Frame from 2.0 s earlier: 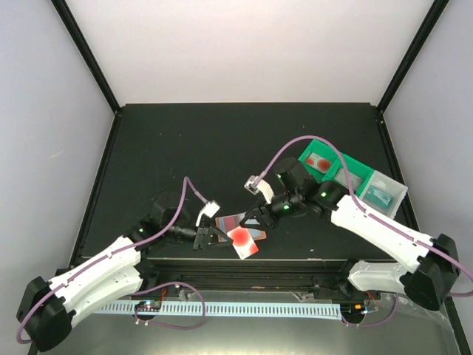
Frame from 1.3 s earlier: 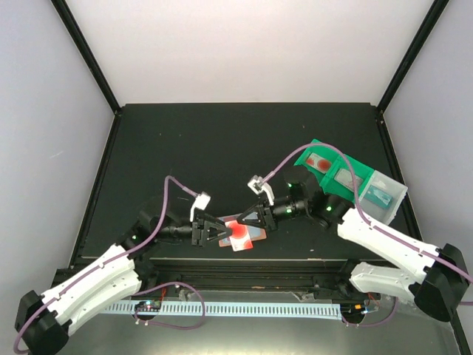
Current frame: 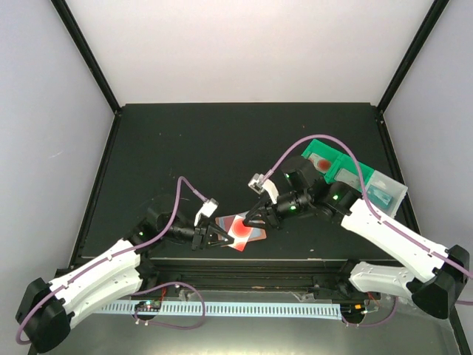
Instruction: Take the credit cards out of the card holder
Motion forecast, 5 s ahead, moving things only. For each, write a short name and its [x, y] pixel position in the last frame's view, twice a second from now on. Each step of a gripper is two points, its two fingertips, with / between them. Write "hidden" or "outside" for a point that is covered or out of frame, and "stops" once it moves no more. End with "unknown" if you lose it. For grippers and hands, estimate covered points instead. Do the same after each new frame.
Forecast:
white card with red circles: [240, 233] [240, 232] [255, 209] [293, 171] [313, 161] [317, 161] stops
left gripper: [234, 239]/[234, 242] [234, 240]/[232, 243] [230, 221]/[234, 233] [232, 217]/[231, 223] [232, 217]/[230, 221] [234, 220]/[233, 223] [235, 223]/[235, 225] [236, 224]/[236, 227] [234, 221]/[233, 224] stops
right gripper: [242, 222]/[245, 226] [242, 223]/[245, 227] [259, 201]/[260, 205] [297, 168]/[297, 172] [312, 160]/[313, 164] [311, 158]/[314, 162] [310, 154]/[315, 160] [310, 150]/[316, 159] [313, 149]/[319, 158] [312, 154]/[318, 161] [294, 179]/[298, 185]

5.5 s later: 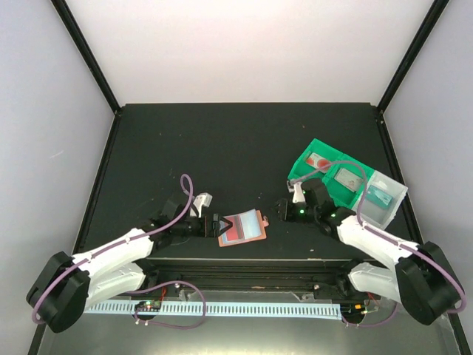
left gripper: [232, 223]/[232, 226] [232, 224]/[232, 227] [234, 222]/[234, 225] [237, 220]/[237, 222] [239, 217]/[239, 220] [241, 216]/[241, 219] [248, 219]/[248, 221] [255, 221]/[255, 223] [251, 218]/[251, 221] [241, 220]/[241, 222] [235, 222]/[234, 225]
right gripper: [275, 205]/[276, 211] [258, 219]/[259, 223] [254, 227]/[255, 231] [255, 229]/[256, 232] [254, 228]/[255, 232] [251, 227]/[252, 230] [253, 227]/[254, 231] [264, 224]/[266, 228] [263, 221]/[265, 226] [255, 212]/[259, 221] [255, 214]/[258, 227]

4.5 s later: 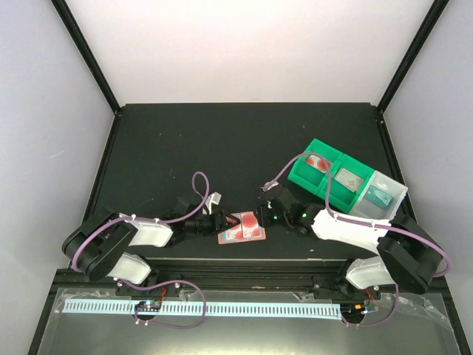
pink card holder: [242, 227] [242, 227] [239, 229] [239, 229] [237, 229] [234, 229] [231, 229] stops
white card with red circles: [251, 225] [251, 225] [248, 227] [248, 227] [246, 227] [244, 229] [241, 231] [241, 231] [240, 231] stops
left gripper: [240, 220]/[240, 223] [234, 223]/[234, 226] [239, 222]/[239, 225] [244, 223]/[244, 226] [245, 223]/[244, 226] [243, 222]/[242, 225] [240, 222]/[240, 225] [239, 222]/[238, 225] [236, 224]/[236, 227] [236, 231]/[236, 234] [231, 230]/[230, 233]
right gripper: [254, 212]/[259, 221] [255, 214]/[258, 228] [254, 219]/[258, 231] [255, 219]/[259, 231] [254, 219]/[257, 231] [252, 222]/[255, 231] [250, 224]/[253, 231] stops

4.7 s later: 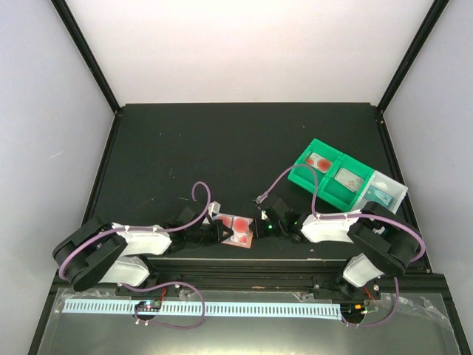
pink card holder: [231, 229] [230, 229] [231, 229] [232, 229] [233, 228] [234, 228] [235, 229] [237, 229] [238, 229] stops
white card with red circles: [239, 231] [235, 228] [234, 227] [236, 229] [237, 229] [238, 229] [238, 229] [238, 228] [235, 224] [233, 220] [238, 227]
left gripper: [234, 231]/[233, 234] [229, 229]/[228, 231] [228, 229]/[227, 231] [230, 229]/[230, 232] [231, 229]/[231, 231] [232, 229]/[231, 231] [232, 229]/[231, 232] [231, 229]/[230, 232] [228, 225]/[228, 228] [226, 221]/[225, 225] [229, 228]/[228, 231]
right gripper: [250, 225]/[253, 231] [249, 225]/[252, 231] [250, 225]/[253, 231] [249, 229]/[252, 235] [250, 231]/[252, 237] [253, 227]/[255, 234] [256, 223]/[258, 232] [257, 223]/[259, 233] [257, 220]/[260, 229] [258, 217]/[261, 225] [252, 221]/[254, 226]

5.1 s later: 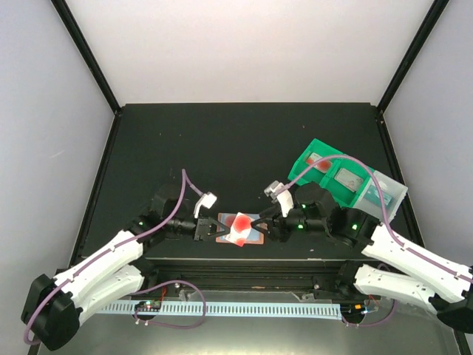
white card with red circles: [239, 229] [242, 238] [242, 240] [244, 241] [263, 214] [285, 186] [299, 174] [313, 162] [317, 160] stops
left gripper: [230, 230]/[229, 233] [232, 237]/[231, 240] [232, 239]/[231, 242] [230, 234]/[232, 242] [229, 224]/[230, 230] [226, 214]/[225, 219] [221, 210]/[219, 215] [216, 206]/[213, 212] [215, 206]/[212, 213] [217, 208]/[214, 215] [218, 211]/[215, 216]
right gripper: [251, 223]/[252, 226] [245, 231]/[247, 234] [247, 228]/[249, 232] [247, 230]/[250, 234] [267, 207]/[269, 212] [288, 182]/[290, 188] [299, 171]/[301, 176] [311, 159]/[313, 164] [314, 155]/[318, 160] [315, 154]/[320, 160] [316, 153]/[323, 160]

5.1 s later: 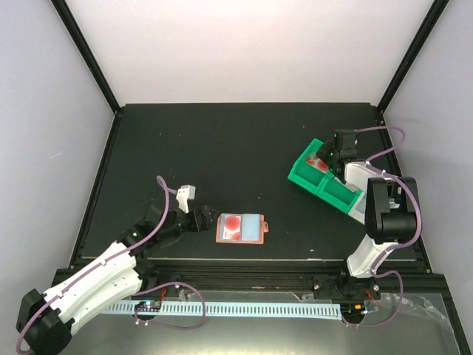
left gripper: [218, 211]/[215, 217] [223, 216]/[221, 221] [228, 223]/[227, 227] [230, 227]/[229, 230] [225, 229]/[225, 232] stops
right gripper: [316, 153]/[323, 160] [311, 159]/[316, 166] [304, 166]/[308, 173] [290, 179]/[292, 186] [266, 201]/[267, 207] [243, 216]/[245, 219] [240, 220]/[241, 223] stops

